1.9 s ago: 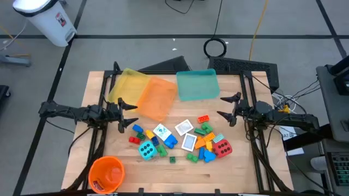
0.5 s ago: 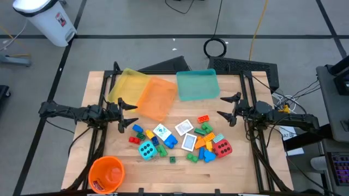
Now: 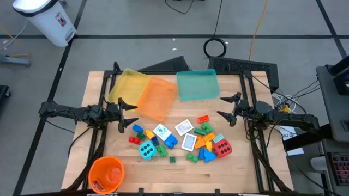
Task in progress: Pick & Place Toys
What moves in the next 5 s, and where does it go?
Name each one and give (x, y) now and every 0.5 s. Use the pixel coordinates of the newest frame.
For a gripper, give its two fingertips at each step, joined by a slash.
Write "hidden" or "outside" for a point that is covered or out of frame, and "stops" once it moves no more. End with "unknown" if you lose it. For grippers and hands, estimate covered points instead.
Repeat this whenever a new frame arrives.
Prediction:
robot's left gripper: (138, 108)/(139, 119) (138, 108)/(139, 119) (138, 108)/(139, 119) (138, 108)/(139, 119) (138, 108)/(139, 119) (138, 108)/(139, 119) (135, 102)/(135, 113) (135, 100)/(135, 109) (159, 119)/(159, 132) (169, 131)/(165, 142) (168, 127)/(162, 136)

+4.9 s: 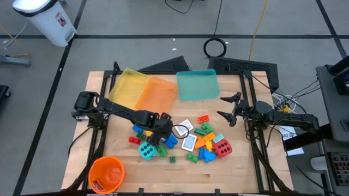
white card box with blue print: (162, 132) hidden hidden hidden hidden hidden (160, 108) (139, 91) (133, 92) (134, 93) (137, 93)
robot's left gripper: (168, 127)/(162, 136) (169, 126)/(162, 137) (169, 131)/(162, 142) (169, 132)/(162, 142) (171, 133)/(165, 141) (181, 124)/(177, 134) (165, 95)/(168, 106) (141, 82)/(148, 88) (132, 84)/(140, 87) (132, 83)/(140, 87) (138, 79)/(144, 84)

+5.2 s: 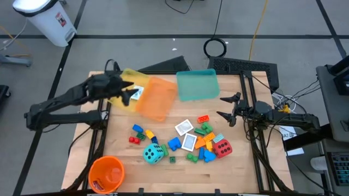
white card box with grey panel: (184, 127) (184, 127) (184, 127) (184, 127) (184, 127) (184, 127) (184, 127) (184, 127) (184, 127) (185, 125) (188, 117)
robot's left gripper: (134, 84)/(139, 90) (136, 101)/(137, 107) (137, 107)/(137, 114) stops
robot's right gripper: (217, 112)/(220, 100) (217, 112)/(220, 100) (219, 109)/(221, 98) (220, 107)/(221, 98) (223, 93)/(227, 89) (216, 96)/(219, 92) (190, 123)/(191, 111) (183, 135)/(180, 124) (183, 132)/(180, 122) (182, 128)/(180, 119) (182, 123)/(182, 113)

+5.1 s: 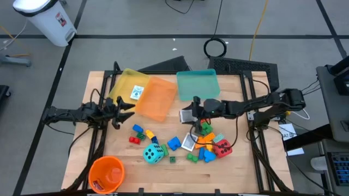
white card box with grey panel: (188, 116) (189, 108) (184, 106) (182, 103) (178, 101) (158, 89) (136, 87) (131, 92) (130, 99) stops
robot's left gripper: (135, 105)/(135, 112) (139, 103)/(139, 107) (156, 98)/(161, 107) (176, 98)/(183, 107) (181, 101)/(182, 103) (157, 88)/(159, 89) (133, 87)/(135, 87) (127, 87)/(131, 88) (125, 86)/(134, 87) (132, 81)/(139, 84) (134, 96)/(138, 104)
robot's right gripper: (183, 120)/(183, 110) (183, 112)/(184, 102) (178, 109)/(179, 100) (175, 108)/(177, 98) (175, 110)/(177, 100) (183, 112)/(187, 100) (193, 108)/(198, 97) stops

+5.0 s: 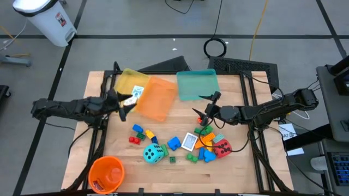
white card box with grey panel: (189, 142) (189, 142) (189, 142) (189, 142) (189, 142) (185, 133) (181, 124) (181, 126) (183, 131) hidden (185, 134)
blue toy block: (174, 144) (174, 144) (174, 144) (174, 144) (174, 144) (170, 140) (166, 137) stops
robot's left gripper: (134, 96)/(138, 104) (133, 101)/(136, 111) (135, 104)/(136, 114) (135, 105)/(137, 115) (137, 108)/(137, 118) stops
robot's right gripper: (193, 107)/(198, 96) (193, 107)/(198, 97) (192, 110)/(196, 99) (191, 115)/(193, 104) (186, 138)/(183, 126) (188, 142)/(185, 132) (181, 135)/(178, 124) (180, 117)/(177, 107) (186, 130)/(182, 121) (170, 127)/(170, 116) (164, 127)/(165, 115)

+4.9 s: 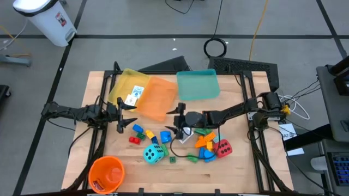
white card box with grey panel: (185, 134) (184, 134) (183, 135) (185, 132) (184, 126) (184, 125) (185, 122) (184, 116) (184, 110) (183, 108) (185, 106)
robot's left gripper: (137, 108)/(137, 118) (137, 108)/(137, 118) (137, 108)/(137, 118) (137, 108)/(137, 118) (137, 108)/(137, 118) (137, 108)/(137, 119) (136, 106)/(136, 117) (134, 99)/(135, 106) (140, 102)/(142, 108) (159, 102)/(163, 110) (178, 105)/(182, 113)
robot's right gripper: (165, 125)/(167, 113) (174, 139)/(170, 127) (184, 141)/(178, 130) (185, 138)/(180, 127) (187, 130)/(182, 119) (190, 129)/(188, 120) (186, 125)/(184, 116) (182, 119)/(183, 109) (183, 113)/(184, 104) (183, 111)/(185, 102) (184, 110)/(186, 102)

